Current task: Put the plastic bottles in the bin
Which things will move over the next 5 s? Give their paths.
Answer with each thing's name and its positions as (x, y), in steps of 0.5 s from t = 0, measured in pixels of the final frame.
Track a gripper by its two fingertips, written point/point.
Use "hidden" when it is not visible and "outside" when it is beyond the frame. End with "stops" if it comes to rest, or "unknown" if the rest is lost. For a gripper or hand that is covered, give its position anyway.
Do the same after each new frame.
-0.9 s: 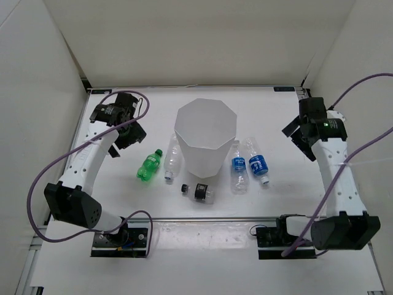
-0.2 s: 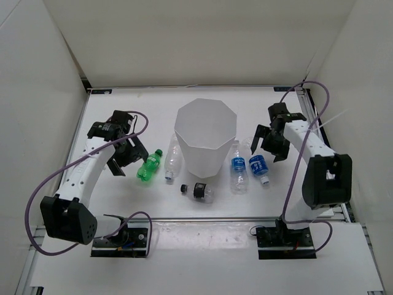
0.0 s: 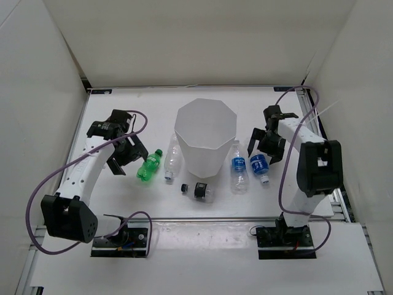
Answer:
bottle with wide blue label: (258, 162) (265, 121) (253, 87) (206, 144) (207, 147) stops
green bottle: (149, 166) (149, 166) (149, 166) (149, 166) (150, 159) (147, 96) (192, 128) (202, 136) stops
bottle with narrow blue label: (238, 168) (238, 168) (238, 168) (238, 168) (238, 168) (238, 168) (238, 168) (238, 168) (246, 166) (253, 153) (240, 68)
robot's left gripper: (125, 173)/(144, 161) (122, 167)/(141, 154) (125, 167)/(143, 154) (139, 168)/(158, 162) (146, 169)/(158, 166) (138, 101)/(152, 94) (195, 112)/(213, 115) (157, 107)/(179, 105) (131, 149)/(151, 140) (135, 159)/(152, 148) (143, 155)/(159, 143)
robot's right gripper: (250, 157)/(270, 163) (263, 153)/(276, 160) (234, 70)/(250, 74) (206, 96)/(231, 95) (213, 95)/(238, 94) (237, 99)/(261, 104) (252, 123)/(271, 136) (236, 158)/(255, 165) (242, 161)/(249, 164) (250, 150)/(259, 153) (242, 71)/(252, 73)

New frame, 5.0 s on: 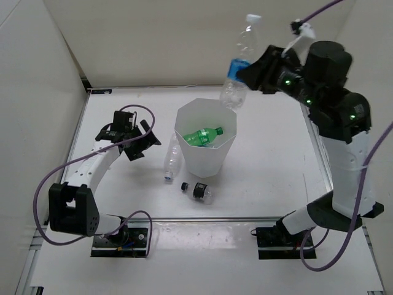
bottle with narrow blue label: (239, 65) (197, 134) (217, 138) (218, 138) (218, 138) (216, 142) (216, 142) (216, 142) (216, 142) (214, 143) (212, 146)
clear unlabelled bottle: (173, 157) (173, 157) (171, 157) (155, 93) (205, 88) (210, 123) (210, 126) (210, 126) (210, 126) hidden (210, 128)
small bottle with black label: (198, 192) (198, 192) (198, 192) (198, 192) (198, 192) (198, 192) (198, 192) (198, 192) (199, 181) (200, 125) (194, 122)
robot's left gripper: (144, 155)/(160, 144) (157, 146)/(173, 138) (169, 156)/(180, 150) (149, 88)/(162, 83) (193, 89)/(213, 95) (152, 81)/(178, 84) (121, 139)/(144, 134) (116, 146)/(138, 141) (115, 150)/(137, 142) (114, 156)/(135, 147) (109, 152)/(130, 144)
robot's right gripper: (237, 73)/(246, 74) (210, 111)/(234, 108) (226, 110)/(252, 107) (245, 114)/(269, 118) (249, 109)/(272, 117) (232, 165)/(250, 158) (209, 200)/(222, 183) (197, 203)/(208, 188) (203, 198)/(211, 187) (200, 126)/(216, 114) (235, 99)/(261, 95)

